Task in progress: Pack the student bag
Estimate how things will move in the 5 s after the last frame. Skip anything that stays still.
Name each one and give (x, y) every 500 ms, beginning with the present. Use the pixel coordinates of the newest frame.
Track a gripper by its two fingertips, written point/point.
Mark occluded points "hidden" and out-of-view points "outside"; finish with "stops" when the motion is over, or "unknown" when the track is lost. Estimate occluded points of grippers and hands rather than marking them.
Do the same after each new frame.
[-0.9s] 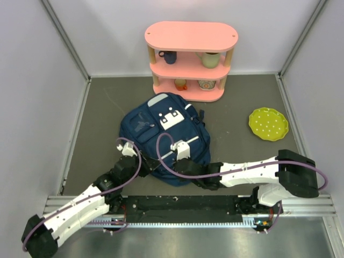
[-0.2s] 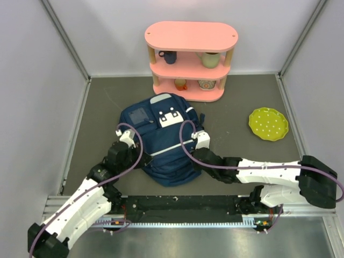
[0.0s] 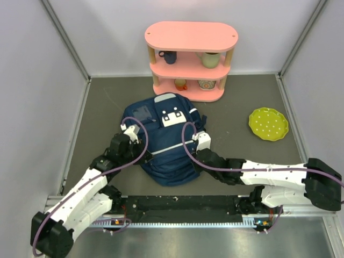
navy blue backpack: (164, 138) (171, 141) (171, 142) (171, 142) (170, 141) (166, 140) (169, 141) (170, 142) (170, 142) (170, 141) (172, 139)
robot's left gripper: (152, 157)/(153, 157) (144, 153)/(156, 152) (143, 159)/(154, 153) (148, 162)/(159, 154) (151, 158)/(151, 158) (145, 155)/(145, 155) (141, 151)/(142, 151) (139, 156)/(150, 150) (148, 163)/(156, 155) (158, 167)/(166, 159) (163, 156)/(163, 156)
robot's right gripper: (191, 159)/(191, 159) (186, 170)/(186, 170) (185, 168)/(185, 168) (184, 169)/(184, 169) (188, 165)/(188, 165) (198, 153)/(198, 153) (193, 164)/(193, 164) (190, 165)/(190, 165) (190, 164)/(190, 164) (190, 164)/(190, 164) (193, 161)/(193, 161)

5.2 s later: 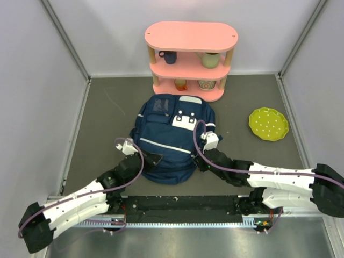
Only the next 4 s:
navy blue backpack: (173, 138) (166, 140) (167, 140) (167, 140) (167, 140) (171, 139) (177, 139) stops
robot's left gripper: (161, 155)/(161, 155) (156, 157)/(156, 157) (157, 162)/(168, 159) (129, 152)/(147, 148) (122, 147)/(139, 142) (144, 152)/(156, 150) (147, 152)/(161, 151) (113, 135)/(129, 128) (109, 139)/(125, 130)
robot's right gripper: (195, 158)/(195, 158) (193, 151)/(193, 151) (207, 143)/(222, 143) (207, 145)/(221, 149) (196, 152)/(207, 160) (195, 154)/(197, 155) (213, 146)/(228, 151) (232, 139)/(248, 146) (237, 136)/(255, 139)

